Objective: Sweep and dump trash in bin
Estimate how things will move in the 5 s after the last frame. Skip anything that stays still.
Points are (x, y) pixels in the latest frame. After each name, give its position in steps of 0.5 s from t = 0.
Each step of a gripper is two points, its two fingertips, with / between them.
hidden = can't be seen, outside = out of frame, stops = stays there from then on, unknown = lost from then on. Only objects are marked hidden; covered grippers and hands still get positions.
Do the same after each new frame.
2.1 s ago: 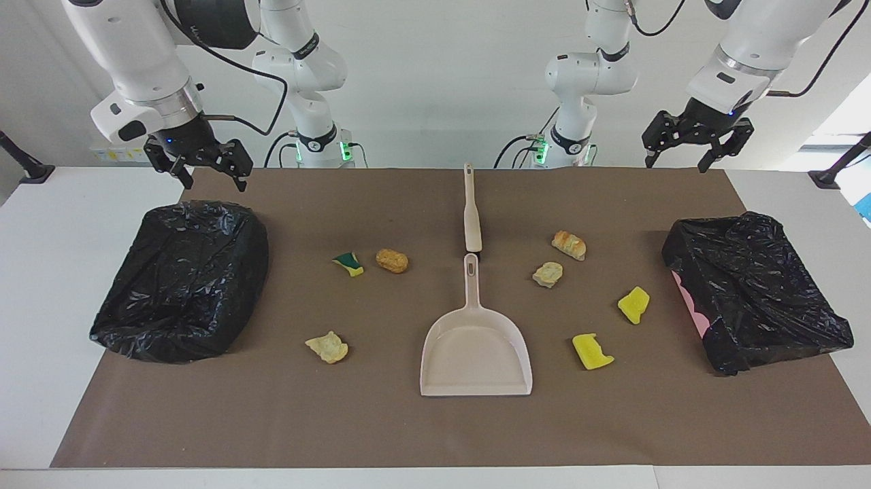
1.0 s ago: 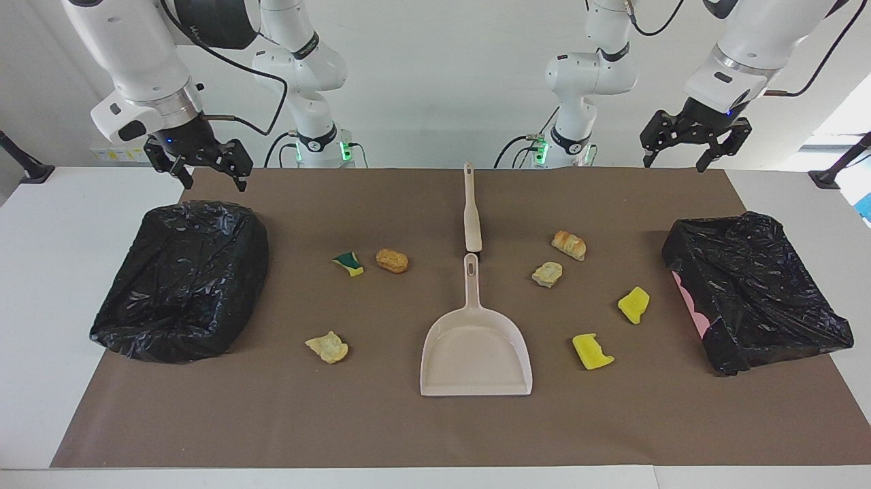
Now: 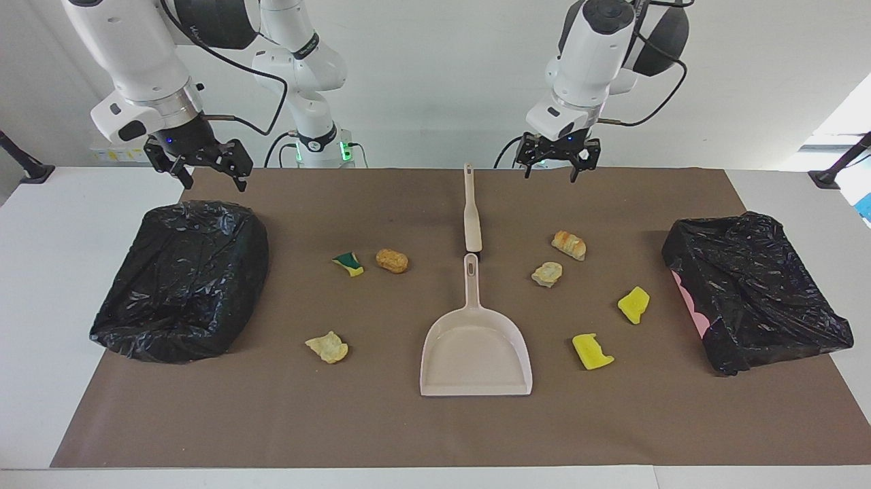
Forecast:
beige hand brush: (472, 212) (472, 212) (472, 212) (472, 212) (473, 213) (491, 220) (554, 244) (609, 284) (637, 329) (641, 353) (631, 340)
robot's left gripper: (529, 176)/(571, 179) (479, 182)/(516, 186) (461, 189)/(494, 193) (457, 189)/(485, 192) (467, 190)/(476, 191) (483, 191)/(492, 192) (548, 209)/(558, 209) (621, 245)/(632, 248) (658, 299)/(670, 304) (668, 327)/(678, 335) (665, 320)/(673, 329)
robot's right gripper: (192, 186)/(241, 188) (192, 186)/(241, 188) (191, 185)/(240, 188) (190, 185)/(239, 188) (195, 186)/(244, 188) (261, 222)/(310, 220) (352, 258)/(397, 257) (419, 275)/(460, 276) (452, 285)/(490, 287) (461, 292)/(480, 292) (460, 292)/(478, 292)

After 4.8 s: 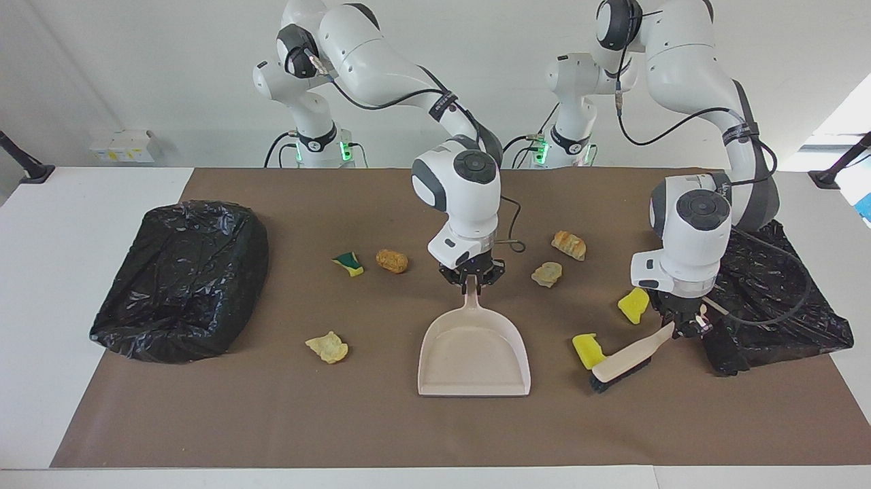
beige hand brush: (637, 355) (622, 321) (611, 288) (641, 276) (661, 268) (647, 265) (621, 267) (563, 262) (506, 248) (488, 232) (524, 220)
beige dustpan: (474, 337) (471, 337) (470, 334) (450, 313) (434, 288) (432, 271) (433, 260) (443, 261) stops
yellow notched sponge piece: (591, 352) (576, 321) (563, 296) (562, 296) (563, 297) (563, 297) (563, 297) (522, 298) (479, 290) (455, 281) (446, 282)
yellow sponge chunk: (633, 304) (634, 301) (633, 299) (631, 299) (631, 299) (622, 300) (604, 303) (550, 305) (501, 296) (477, 288) (470, 289)
pale beige food lump: (547, 274) (547, 274) (546, 274) (545, 273) (546, 273) (546, 273) (546, 273) (530, 274) (489, 264) (471, 256) (466, 256)
robot's left gripper: (668, 326)/(677, 334) (658, 304)/(665, 313) (639, 264)/(646, 272) (654, 246)/(664, 252) (659, 232)/(670, 233) (642, 230)/(652, 229) (607, 234)/(616, 233) (551, 230)/(560, 230) (498, 218)/(507, 219) (475, 201)/(485, 201) (499, 188)/(508, 185)
robot's right gripper: (464, 292)/(477, 292) (460, 292)/(473, 292) (460, 289)/(473, 289) (419, 264)/(432, 260) (384, 250)/(394, 242) (381, 245)/(386, 234) (392, 247)/(395, 237) (402, 252)/(404, 242) (405, 255)/(406, 245) (404, 255)/(406, 245) (396, 259)/(398, 249)

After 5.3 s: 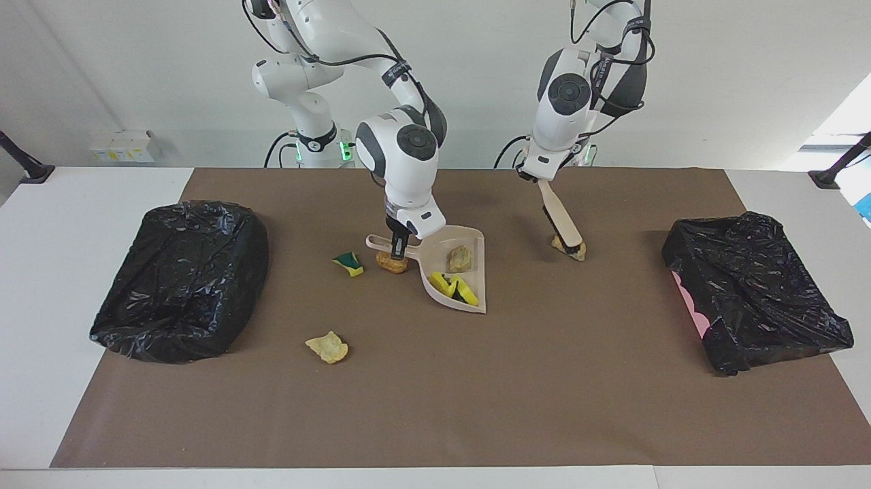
beige hand brush: (559, 215) (577, 215) (563, 229) (519, 234) (484, 223) (483, 217) (485, 213) (469, 197) (465, 196) stops
beige dustpan: (440, 266) (445, 260) (445, 257) (450, 253) (448, 252) (433, 254) (397, 253) (328, 253) (232, 247) (152, 240) (119, 232)
yellow notched sponge piece: (442, 284) (449, 277) (450, 275) (455, 270) (453, 269) (439, 271) (403, 273) (334, 275) (234, 267) (160, 258) (148, 258)
yellow sponge chunk: (465, 291) (473, 284) (473, 281) (478, 276) (477, 276) (464, 279) (429, 280) (360, 282) (260, 276) (185, 268) (172, 271)
pale beige food lump: (459, 258) (464, 251) (464, 249) (464, 244) (443, 243) (431, 244) (394, 244) (328, 244) (236, 236) (162, 228) (151, 227)
striped bread piece: (569, 244) (569, 244) (553, 251) (507, 254) (463, 245) (451, 247) (416, 246) (353, 245) (260, 241) (188, 236) (177, 239)
robot's left gripper: (535, 180)/(544, 177) (551, 187)/(559, 183) (540, 209)/(548, 206) (504, 207)/(512, 206) (471, 195)/(480, 195) (473, 187)/(482, 187) (473, 180)/(482, 180) (458, 170)/(467, 169) (454, 172)/(462, 171) (445, 171)/(469, 170) (458, 187)/(492, 189)
robot's right gripper: (397, 259)/(399, 249) (401, 258)/(402, 247) (401, 256)/(401, 246) (407, 253)/(406, 243) (407, 249)/(407, 239) (391, 250)/(392, 239) (349, 255)/(350, 243) (273, 254)/(276, 242) (171, 243)/(176, 231) (71, 232)/(76, 220) (65, 231)/(69, 218)

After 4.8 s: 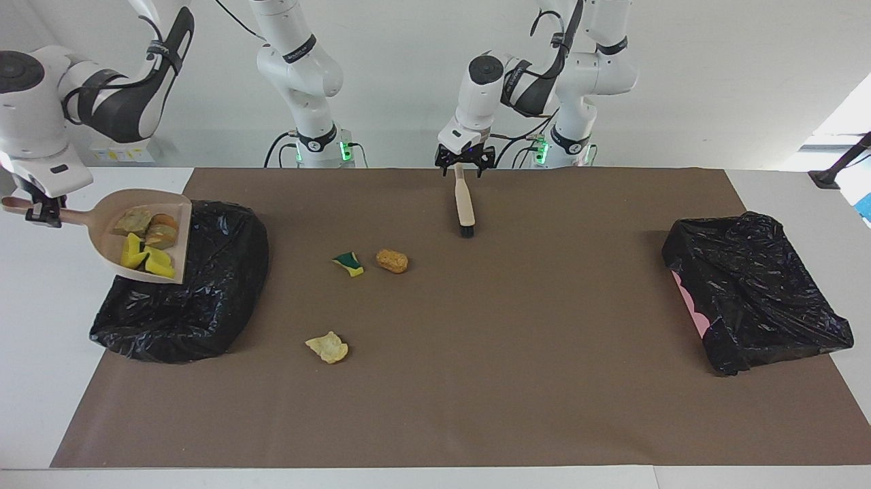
beige dustpan: (120, 232) (117, 232) (111, 219) (104, 206) (174, 218) (274, 247) (355, 283) (394, 308) (440, 312) (464, 314) (468, 315)
yellow notched sponge piece: (133, 251) (166, 266) (158, 271) (148, 277) stops
yellow sponge chunk: (159, 262) (188, 282) (183, 290) (176, 298) stops
pale beige food lump: (133, 221) (174, 235) (172, 241) (169, 248) stops
striped bread piece: (162, 231) (198, 249) stops
robot's left gripper: (444, 174)/(476, 175) (490, 210)/(528, 212) (584, 216)/(630, 220) (642, 171)/(693, 177) (649, 166)/(700, 170) (658, 164)/(709, 168) (662, 162)/(713, 166) (665, 161)/(715, 165) (665, 160)/(715, 163) (665, 159)/(715, 162) (658, 161)/(708, 165)
robot's right gripper: (54, 225)/(59, 212) (55, 221)/(60, 208) (17, 192)/(23, 179) (24, 183)/(31, 171) (112, 207)/(116, 195) (216, 233)/(222, 222) (306, 252)/(315, 243) (360, 262)/(372, 257) (425, 263)/(438, 262) (458, 274)/(476, 274) (450, 255)/(488, 254)

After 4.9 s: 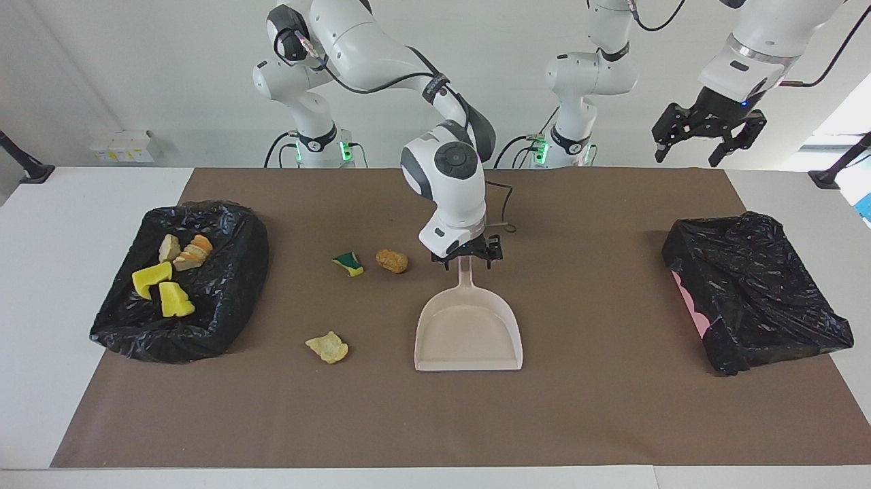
beige hand brush: (463, 193) (463, 193) (463, 193) (463, 193) (462, 193) (460, 194) (445, 200) (395, 214) (342, 233) (322, 241) (353, 241)
beige dustpan: (468, 315) (468, 315) (468, 315) (468, 315) (468, 315) (468, 315) (464, 318) (469, 315) (475, 292) (470, 272) (463, 262)
green and yellow sponge piece: (348, 264) (348, 264) (348, 264) (348, 264) (348, 264) (348, 264) (348, 264) (348, 264) (348, 264) (348, 264) (372, 265)
robot's left gripper: (662, 159)/(712, 163) (622, 184)/(671, 190) (538, 216)/(583, 222) (472, 245)/(512, 249) (455, 257)/(492, 260) (454, 264)/(482, 266) (464, 268)/(476, 269) (491, 261)/(503, 265) (519, 245)/(527, 253) (521, 235)/(526, 244) (508, 234)/(512, 243)
robot's right gripper: (449, 267)/(487, 266) (449, 220)/(485, 217) (441, 181)/(474, 181) (438, 168)/(469, 168) (446, 172)/(464, 171) (455, 172)/(463, 172) (444, 179)/(453, 179) (402, 182)/(411, 184) (349, 205)/(359, 207) (326, 206)/(335, 208) (360, 209)/(369, 211)

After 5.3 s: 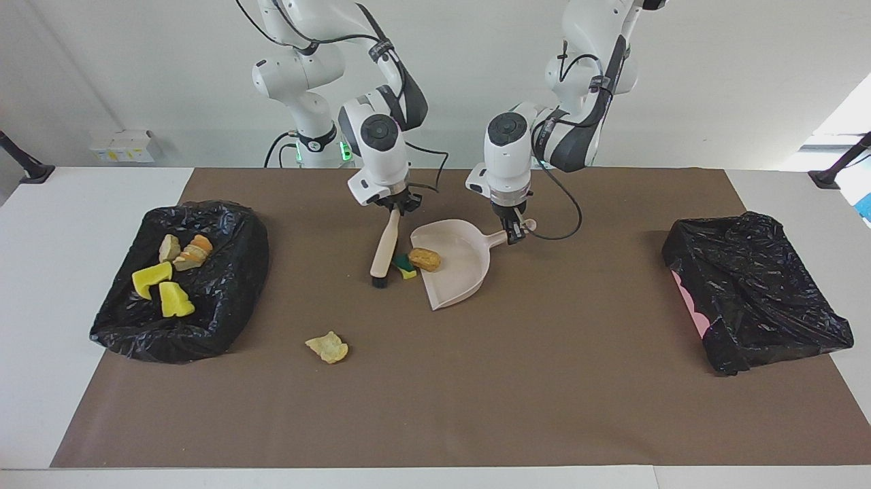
beige hand brush: (386, 242) (421, 239) (375, 261) (323, 292) (313, 314) (345, 316) (401, 292) (420, 275) (418, 267) (403, 261) (378, 261)
beige dustpan: (461, 259) (461, 259) (461, 265) (464, 272) (465, 274) (465, 274) (465, 274) (465, 274) (467, 273) (476, 272) (494, 273)
green and yellow sponge piece: (404, 266) (440, 265) (444, 272) (449, 279) (452, 283) (452, 283) (455, 282) (463, 278) (465, 274) (472, 269) (487, 270)
brown bread nugget: (423, 258) (458, 257) (460, 262) (463, 268) (465, 270) (465, 270) (468, 269) (476, 266) (479, 265) (490, 264) (505, 266)
pale yellow crumpled scrap: (327, 348) (327, 348) (327, 348) (328, 348) (338, 346) (367, 333) (420, 298) (439, 283) (445, 277) (457, 270) (471, 269)
robot's left gripper: (508, 234)/(512, 243) (508, 234)/(512, 243) (507, 237)/(511, 246) (510, 240)/(517, 248) (510, 240)/(517, 248) (510, 240)/(517, 248) (510, 240)/(517, 248) (510, 240)/(517, 248) (512, 240)/(518, 249) (520, 244)/(526, 253) (561, 251)/(565, 261)
robot's right gripper: (392, 211)/(401, 213) (421, 208)/(431, 209) (375, 222)/(385, 223) (312, 254)/(323, 254) (280, 287)/(291, 285) (322, 284)/(333, 281) (381, 258)/(390, 254) (387, 249)/(396, 245) (408, 228)/(416, 224) (378, 235)/(388, 233) (365, 223)/(375, 221)

